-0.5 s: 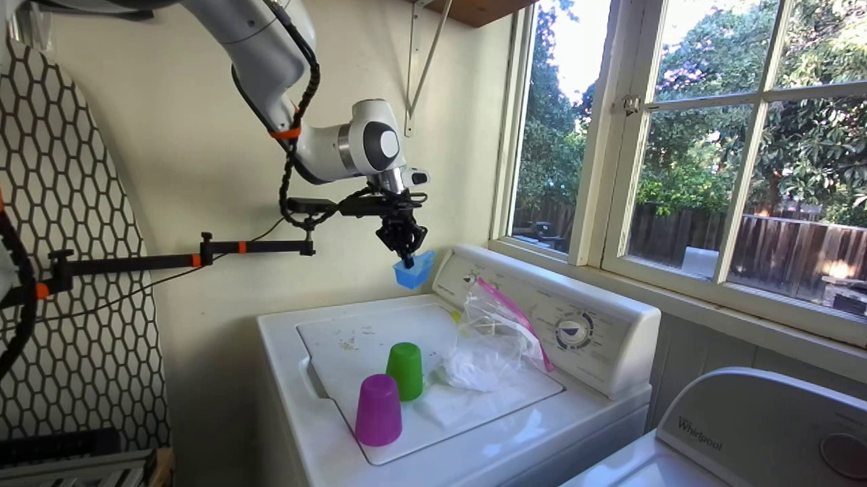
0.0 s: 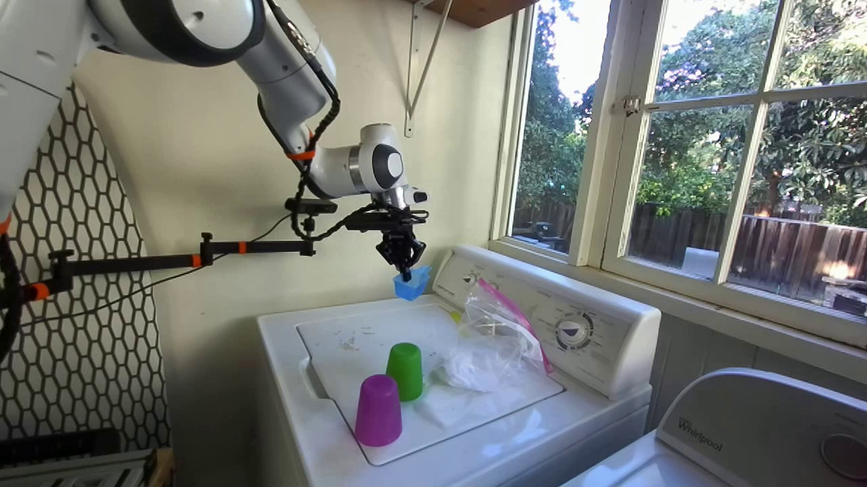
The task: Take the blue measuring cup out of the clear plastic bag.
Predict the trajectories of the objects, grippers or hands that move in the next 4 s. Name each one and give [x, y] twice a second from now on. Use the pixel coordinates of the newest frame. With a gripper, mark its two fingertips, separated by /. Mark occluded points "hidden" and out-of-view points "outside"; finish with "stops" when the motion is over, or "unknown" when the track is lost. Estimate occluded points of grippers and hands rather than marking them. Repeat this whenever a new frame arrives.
blue measuring cup: [412, 284] [413, 297] [415, 309] [415, 314] [414, 320] stops
gripper: [409, 280]/[407, 280] [409, 296]/[408, 296] [413, 304]/[411, 304] [412, 310]/[411, 310] [412, 317]/[410, 317] [409, 319]/[408, 319] [417, 320]/[405, 319] [436, 305]/[409, 303] [443, 292]/[417, 287]

